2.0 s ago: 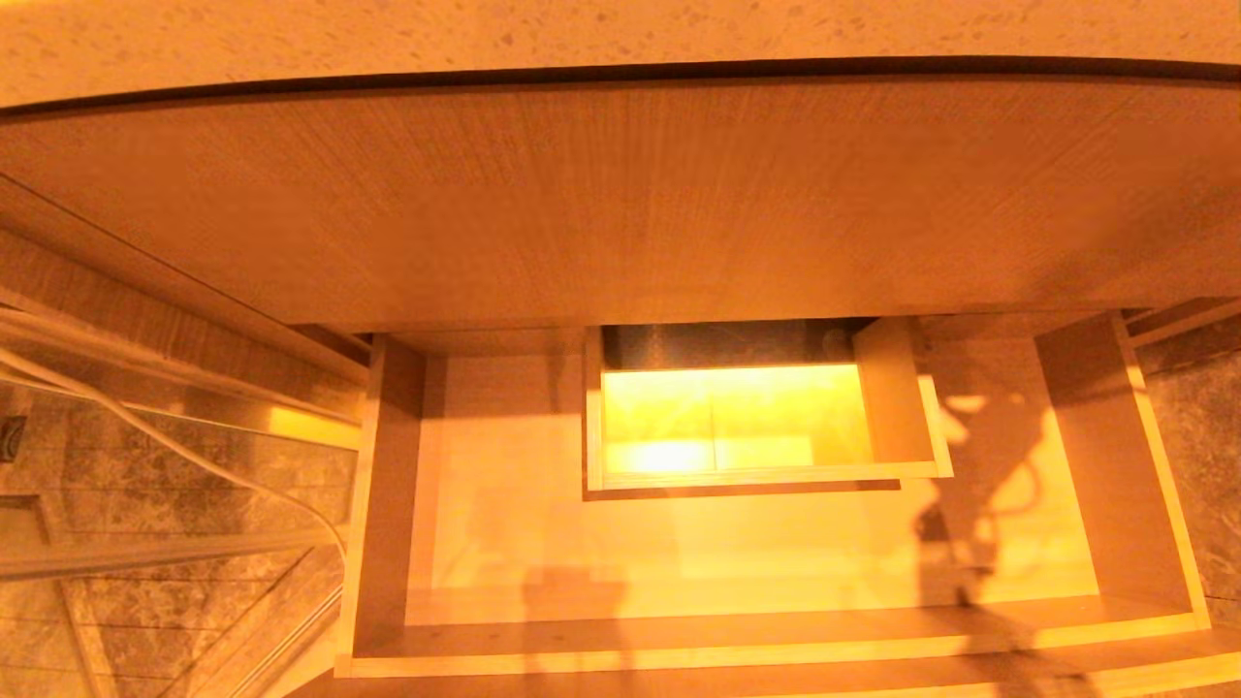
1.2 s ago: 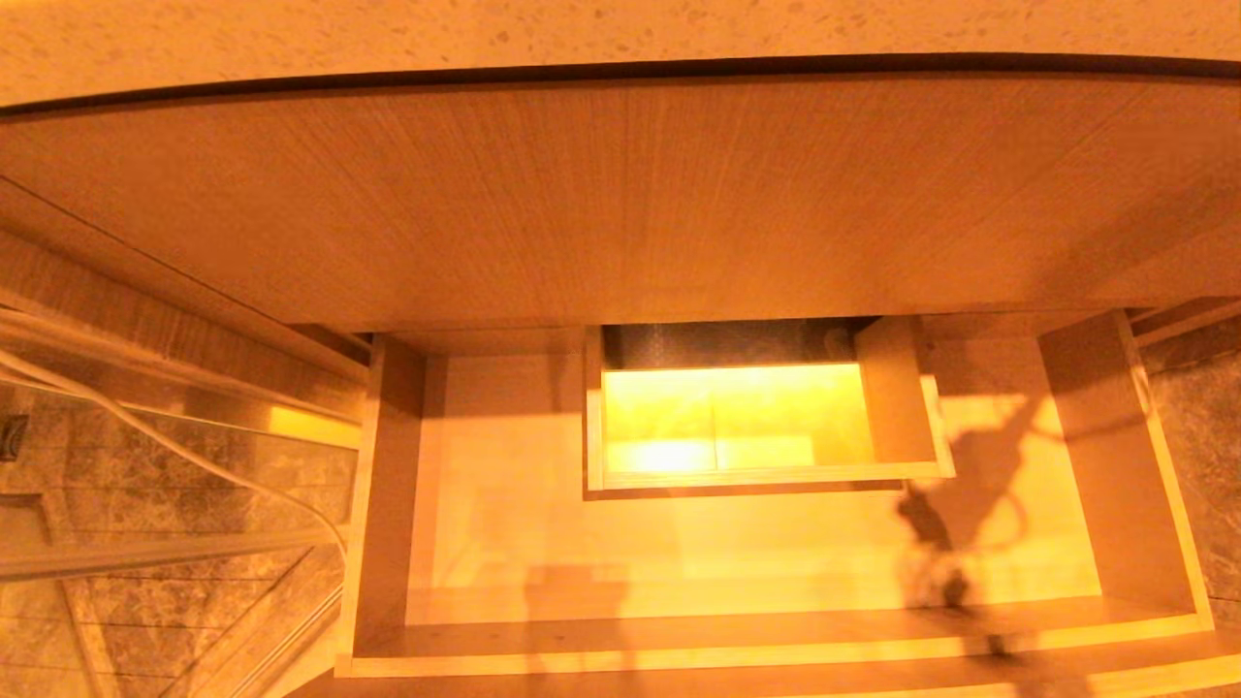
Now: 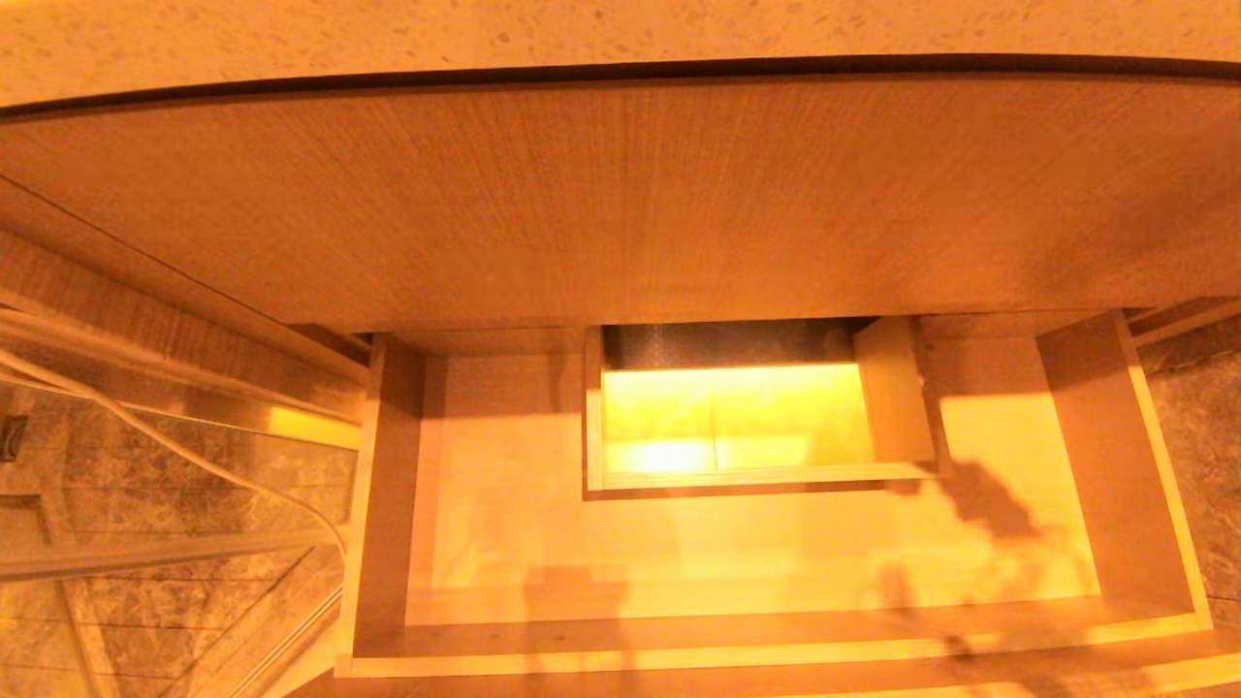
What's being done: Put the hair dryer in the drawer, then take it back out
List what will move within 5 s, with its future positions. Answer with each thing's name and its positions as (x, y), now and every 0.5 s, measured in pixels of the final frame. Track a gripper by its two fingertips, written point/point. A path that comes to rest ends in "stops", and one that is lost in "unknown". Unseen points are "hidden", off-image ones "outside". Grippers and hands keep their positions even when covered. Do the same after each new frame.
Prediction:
white hair dryer: hidden hidden hidden (1231, 636) (1176, 514) (1103, 513) (1091, 487) (1048, 506) (1032, 483) (1002, 496) (997, 493)
robot's right gripper: outside outside outside outside outside outside outside outside outside (1217, 445)/(1220, 435) (1187, 454)/(1189, 446)

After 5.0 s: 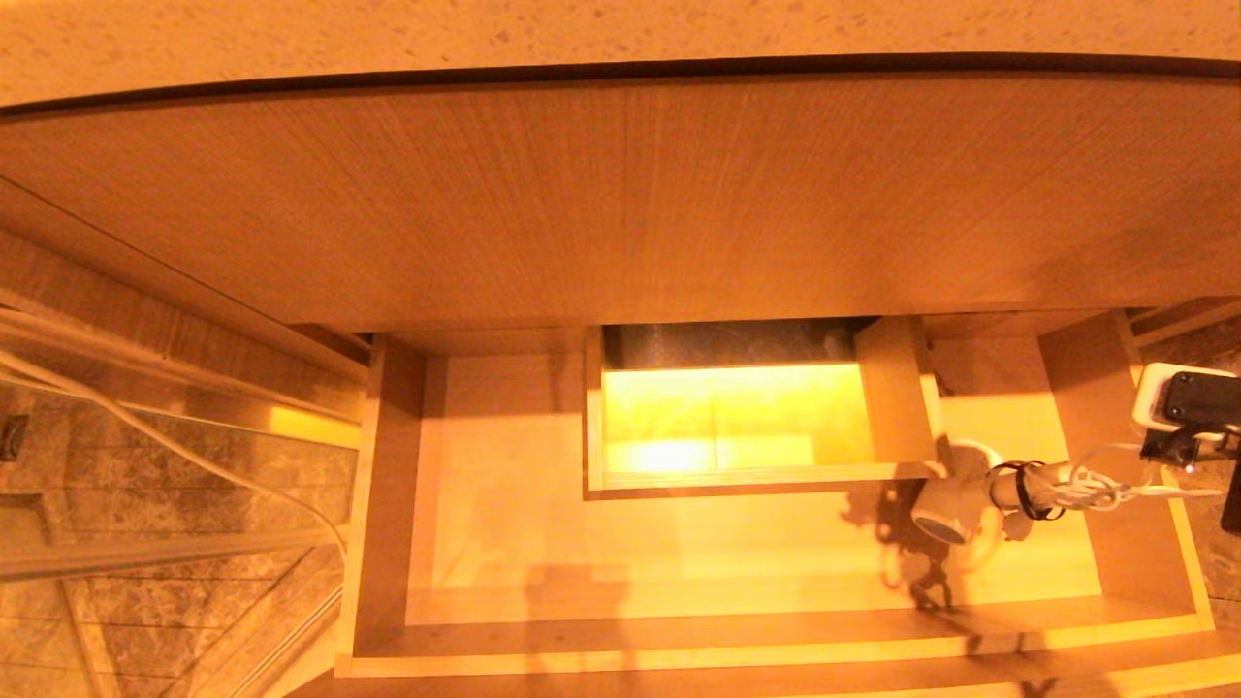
white hair dryer: (997, 493) (1011, 504) (1026, 516) (1025, 518) (1014, 514) (996, 507) (995, 504) (995, 504) (995, 506) stops
robot's right gripper: (1187, 454)/(1189, 446) (1203, 446)/(1205, 439) (1210, 459)/(1213, 452) (1193, 491)/(1195, 484) (1170, 510)/(1172, 504) (1138, 490)/(1140, 485) (1133, 484)/(1135, 478) (1135, 493)/(1137, 487) (1138, 499)/(1140, 493) (1139, 529)/(1153, 473) (1173, 491)/(1189, 445)

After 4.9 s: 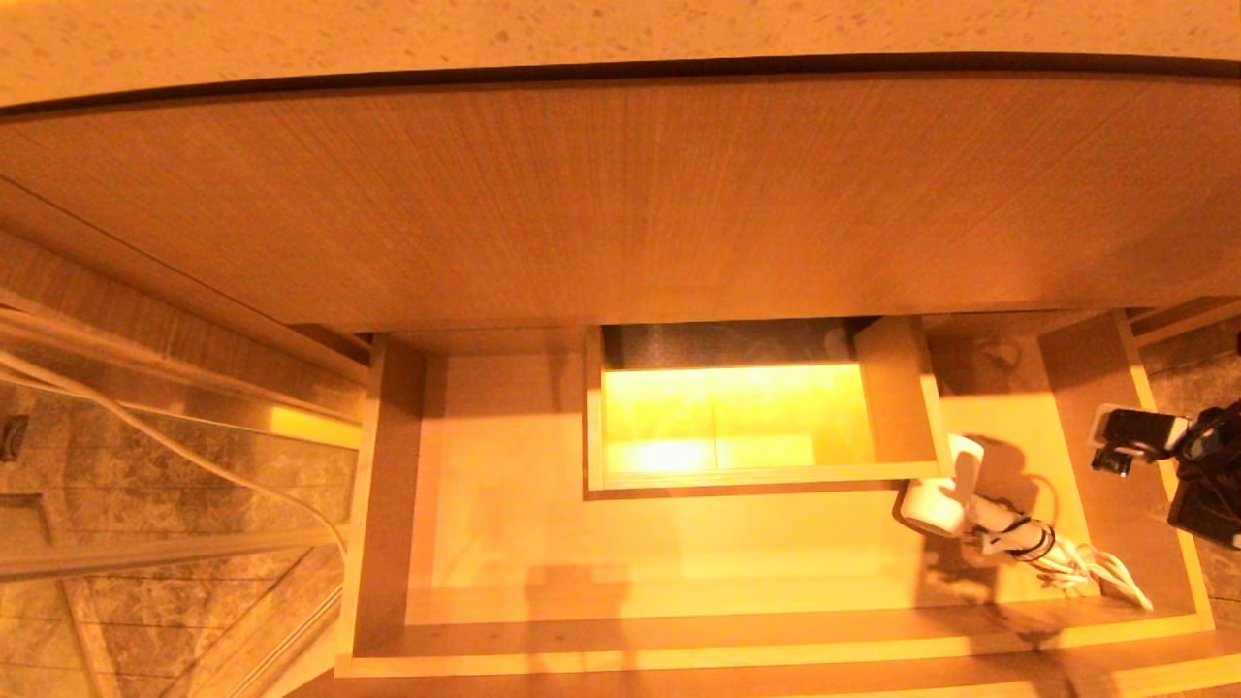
white hair dryer: (991, 514) (991, 514) (991, 514) (991, 514) (991, 514) (991, 514) (991, 509) (986, 484) (970, 422) (951, 352) hidden
wooden drawer: (764, 496) (764, 496) (764, 496) (764, 496) (764, 496) (764, 496) (764, 491) (762, 470) (757, 417) (751, 357) (745, 318)
robot's right gripper: (1163, 499)/(1179, 448) outside outside outside outside outside outside (1222, 638)/(1225, 637) (1207, 568)/(1210, 568) (1194, 448)/(1196, 447) (1212, 445)/(1214, 444)

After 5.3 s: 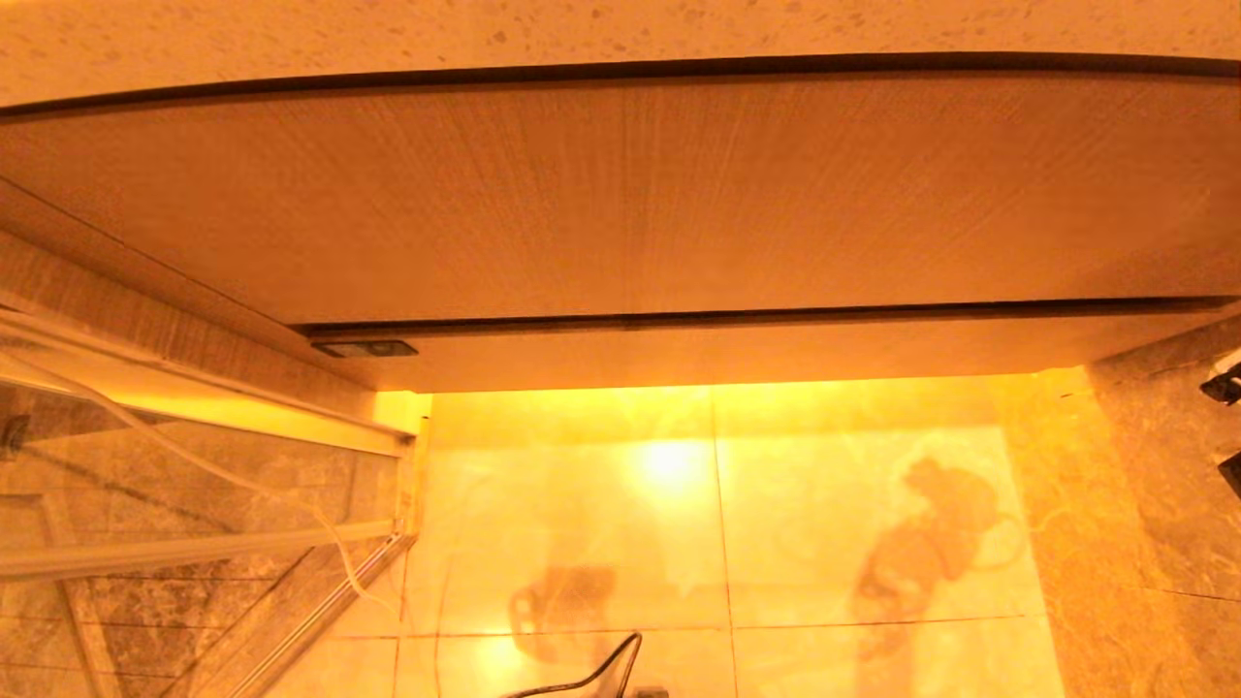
robot's right gripper: (1235, 440)/(1237, 439) outside (1157, 471)/(1158, 468) (1121, 455)/(1121, 451) (1011, 494)/(1013, 418) (920, 466)/(924, 365) (865, 421)/(881, 318) (841, 425)/(857, 325) (816, 395)/(834, 301) (803, 383)/(823, 293) (806, 375)/(829, 285)

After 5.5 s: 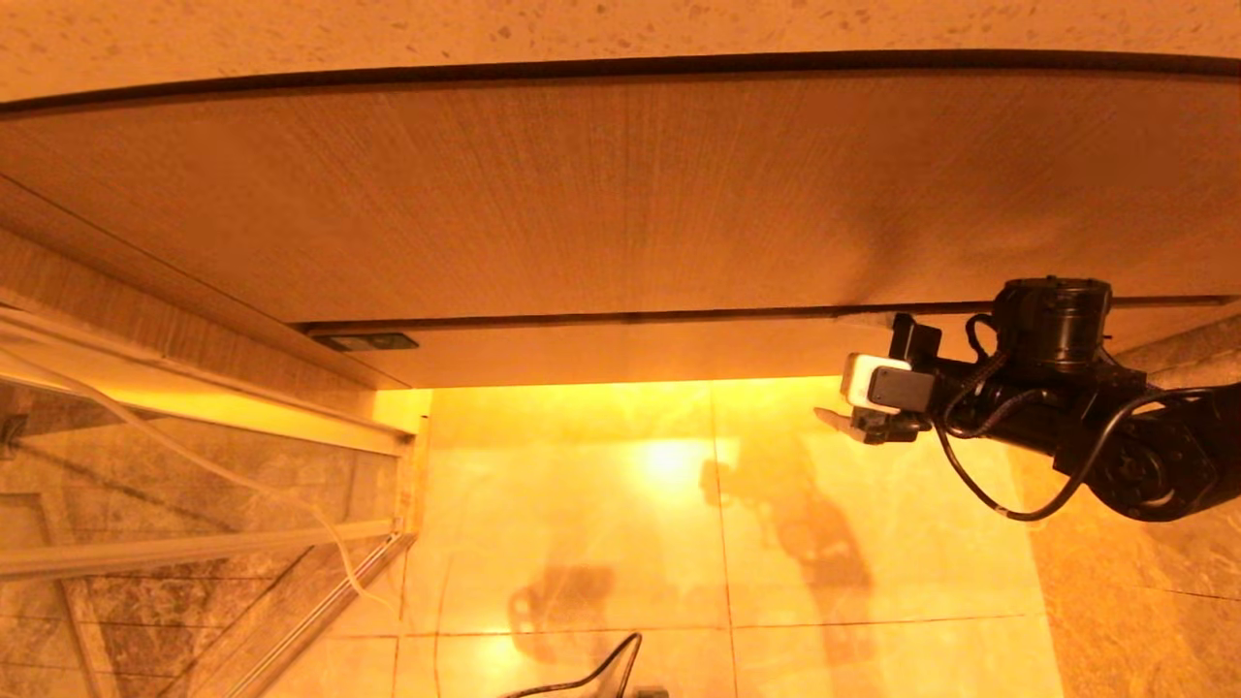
white hair dryer: hidden hidden hidden hidden hidden hidden hidden hidden (938, 308) (947, 340) (951, 355)
wooden drawer: (743, 295) (743, 295) (743, 295) (743, 295) (743, 295) (743, 295) (743, 297) (743, 302) (745, 320) (750, 352) (751, 362)
robot's right gripper: (813, 396)/(834, 305) (819, 399)/(841, 305) (818, 390)/(843, 294) (807, 383)/(832, 291) (800, 386)/(826, 297) (793, 402)/(816, 313) (789, 410)/(809, 323) (797, 433)/(812, 346) (808, 449)/(819, 362) (824, 472)/(830, 383) (851, 478)/(855, 386)

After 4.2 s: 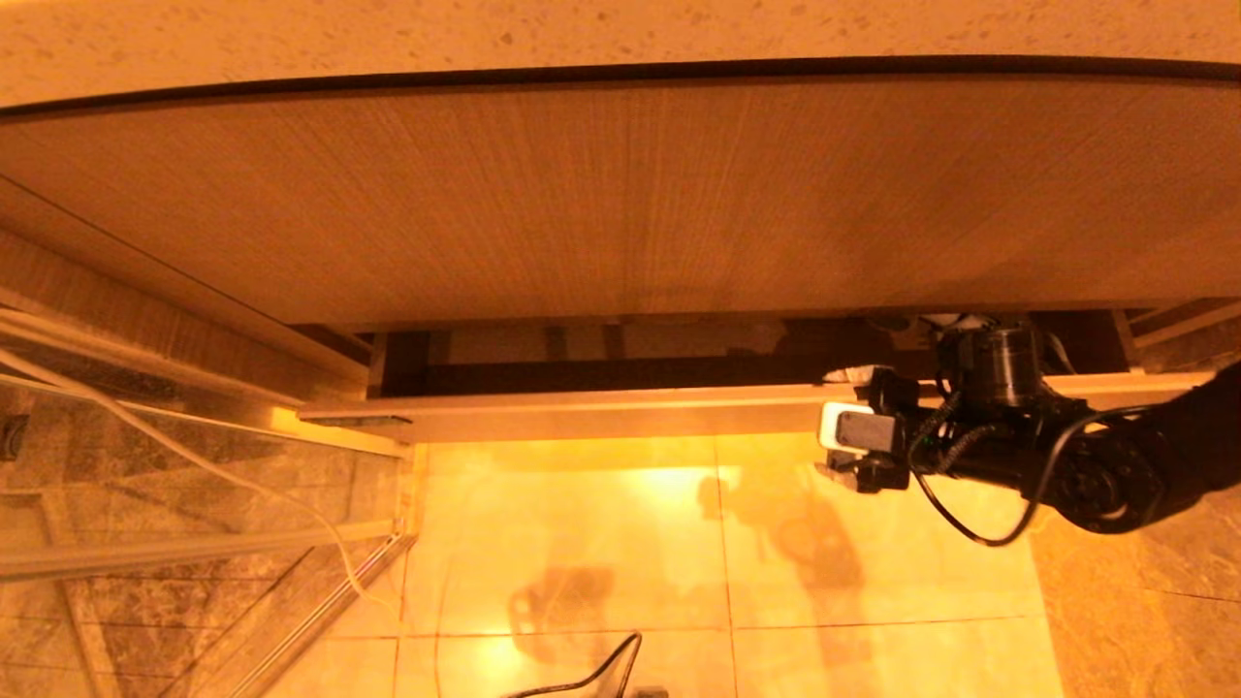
white hair dryer: (938, 308) (953, 361) (949, 348) (953, 361) (959, 380) (967, 410) (977, 455) (987, 497) (991, 512) stops
wooden drawer: (747, 332) (752, 366) (751, 357) (752, 367) (753, 380) (756, 406) (759, 445) (762, 482) (764, 496) stops
robot's right gripper: (814, 465)/(823, 378) (829, 474)/(834, 384) (856, 478)/(859, 384) (883, 497)/(880, 400) (918, 520)/(904, 414) (953, 513)/(944, 426) (995, 458)/(995, 454) (1111, 469)/(1111, 465) (1149, 435)/(1150, 432) (1092, 407)/(1092, 405) (1142, 447)/(1142, 444)

